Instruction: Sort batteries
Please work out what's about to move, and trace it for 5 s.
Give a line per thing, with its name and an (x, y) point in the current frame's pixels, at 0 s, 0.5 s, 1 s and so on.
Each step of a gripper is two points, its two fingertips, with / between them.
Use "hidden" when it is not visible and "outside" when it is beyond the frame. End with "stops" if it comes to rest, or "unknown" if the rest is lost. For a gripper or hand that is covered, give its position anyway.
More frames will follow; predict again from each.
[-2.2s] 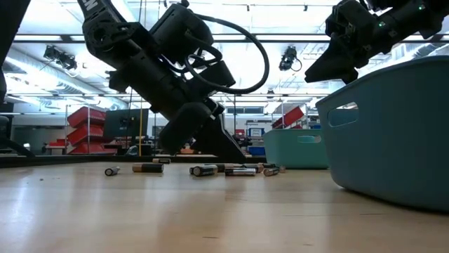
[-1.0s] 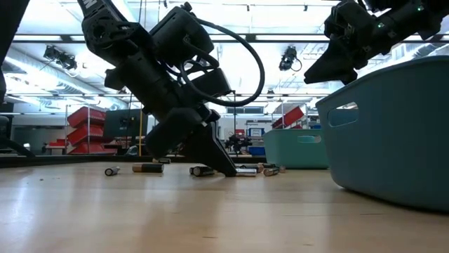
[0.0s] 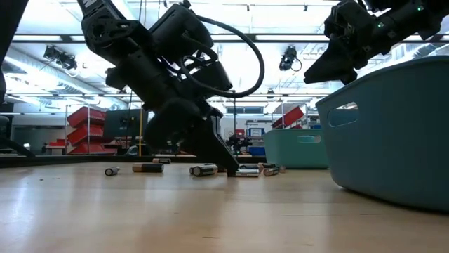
silver battery: (243, 173) (264, 174) (277, 174) (277, 174) (277, 174) (277, 174) (277, 174) (278, 174) (278, 174) (283, 174) (288, 175)
small black and copper battery: (272, 171) (268, 171) (263, 171) stops
robot's left gripper: (233, 174)/(233, 174) (230, 147)/(230, 147) (231, 144)/(231, 145) (217, 133)/(217, 133) (190, 90)/(190, 90) (149, 58)/(149, 58) (125, 46)/(125, 46) stops
robot's right gripper: (305, 76)/(305, 80) (302, 76)/(302, 80) (292, 78)/(292, 81) (282, 94)/(284, 97) (287, 103)/(290, 105) (272, 126)/(277, 129) (273, 147)/(278, 148) (267, 161)/(277, 161) (267, 171)/(277, 170) (269, 173)/(276, 173) (273, 176)/(278, 175)

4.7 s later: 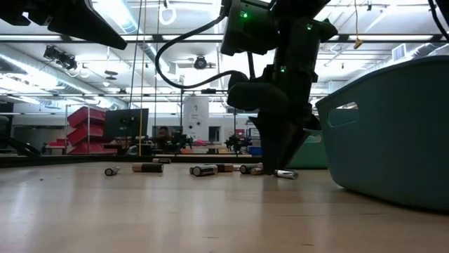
silver battery: (286, 174) (289, 175) (290, 174) (358, 209) hidden hidden hidden hidden hidden hidden hidden
robot's left gripper: (125, 46)/(125, 46) (125, 46)/(125, 46) (125, 46)/(125, 46) (125, 46)/(125, 46) (114, 64)/(114, 64) (125, 17)/(125, 17) (138, 11)/(138, 11) outside outside outside (166, 3)/(166, 3)
robot's right gripper: (270, 173)/(277, 173) (277, 186)/(280, 185) (274, 180)/(275, 179) (260, 151)/(261, 151) (277, 87)/(277, 87) outside outside outside outside outside outside

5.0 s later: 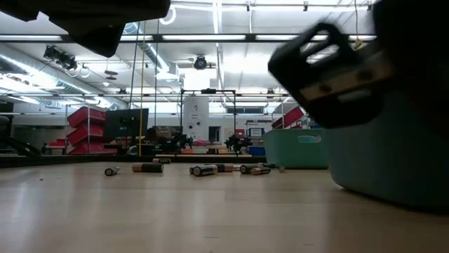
silver battery: hidden hidden (277, 246) (312, 229) (348, 212) (369, 202) (368, 202) (368, 202) (368, 202) (368, 202) hidden
robot's left gripper: (166, 3)/(166, 3) (166, 4)/(166, 4) (170, 6)/(170, 6) (169, 7)/(169, 7) (166, 10)/(166, 10) (199, 53)/(199, 53) (315, 68)/(315, 68) (354, 123)/(354, 123) (348, 127)/(348, 127) (338, 132)/(338, 132) (349, 172)/(349, 172)
robot's right gripper: outside (373, 49)/(373, 49) outside outside (230, 114)/(230, 114) outside outside outside outside outside outside

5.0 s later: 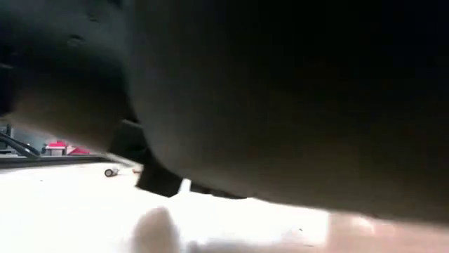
silver battery: hidden (368, 202) (368, 202) (368, 202) (359, 199) hidden hidden hidden hidden hidden hidden
robot's left gripper: (349, 172)/(349, 172) (367, 212)/(403, 216) (350, 205)/(394, 201) (343, 221)/(383, 224) (326, 219)/(358, 224) (308, 203)/(334, 208) (285, 190)/(306, 198) (283, 187)/(304, 192) (276, 198)/(281, 200) (278, 198)/(281, 199) (282, 192)/(284, 193)

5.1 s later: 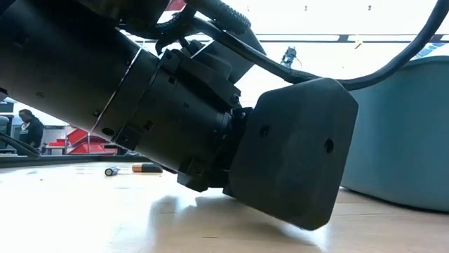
silver battery: hidden hidden hidden (284, 129) (269, 68) (257, 21) (263, 37) (277, 77) (282, 101) (287, 118) (289, 122)
robot's left gripper: (282, 189)/(285, 190) (283, 184)/(286, 185) (280, 163)/(283, 164) (273, 136)/(276, 136) (250, 52)/(252, 51) (243, 10)/(244, 10) (254, 34)/(254, 34) (264, 97)/(264, 97) (269, 116)/(270, 116) (277, 117)/(278, 117) (282, 120)/(284, 119)
robot's right gripper: outside outside outside outside outside outside outside outside (339, 31)/(339, 31) (327, 36)/(327, 36) (326, 38)/(326, 38)

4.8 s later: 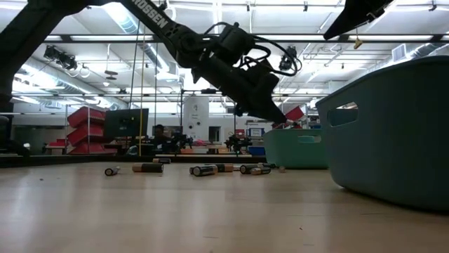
robot's left gripper: (282, 121)/(283, 120) (281, 120)/(284, 119) (268, 58)/(270, 56) (202, 22)/(203, 19) (171, 33)/(171, 29) (160, 64)/(162, 62) (156, 75)/(158, 73) stops
robot's right gripper: (326, 38)/(326, 38) (326, 38)/(326, 38) (320, 30)/(320, 30) (281, 23)/(281, 23) (237, 43)/(237, 43) (225, 95)/(225, 95) (225, 127)/(225, 127) (234, 139)/(235, 137) (229, 136)/(229, 133) (227, 154)/(229, 150) (235, 166)/(236, 162)

